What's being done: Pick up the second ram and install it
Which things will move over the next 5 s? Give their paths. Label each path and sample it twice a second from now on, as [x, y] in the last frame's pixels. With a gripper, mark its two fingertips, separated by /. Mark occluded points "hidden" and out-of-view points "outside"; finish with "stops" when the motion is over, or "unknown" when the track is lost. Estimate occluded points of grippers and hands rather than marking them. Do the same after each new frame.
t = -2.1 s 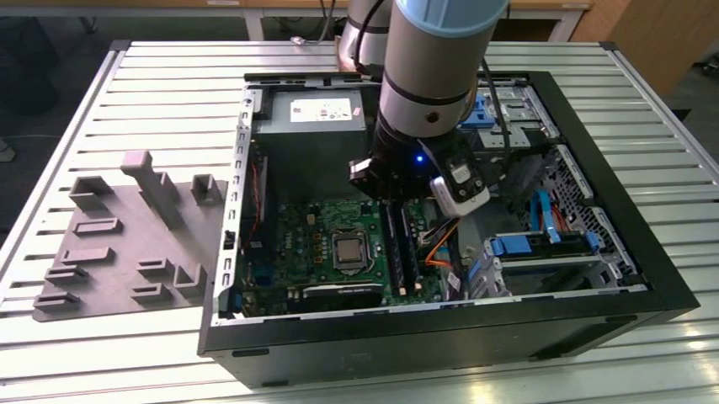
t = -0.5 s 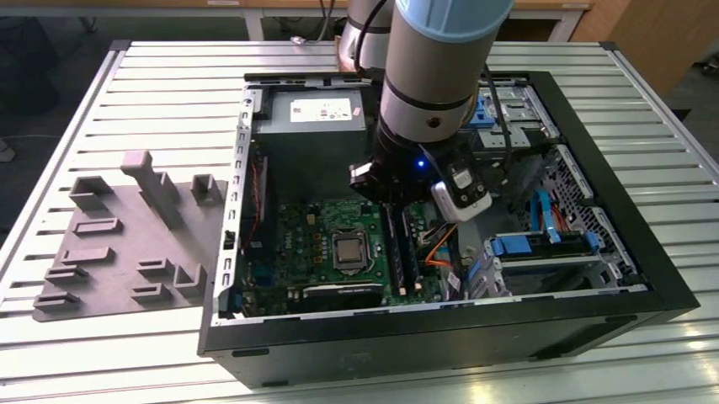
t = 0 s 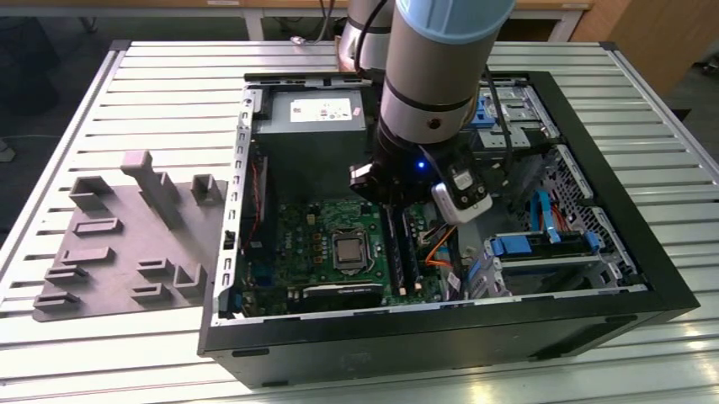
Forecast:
gripper: [397, 217]/[396, 217] [397, 218]/[396, 218] [397, 219]/[397, 219] [397, 220]/[397, 220] [398, 222]/[397, 222] [398, 223]/[397, 223] [398, 225]/[398, 225] [399, 227]/[398, 227] [399, 229]/[398, 229] stops

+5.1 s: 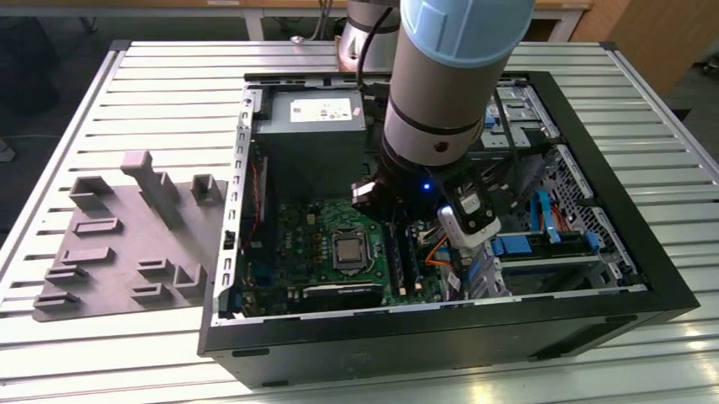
gripper: [400, 233]/[399, 233] [400, 235]/[399, 235] [400, 237]/[400, 237] [401, 239]/[400, 239] [401, 240]/[400, 240] [401, 243]/[401, 243] [402, 245]/[401, 245] [402, 248]/[402, 248] stops

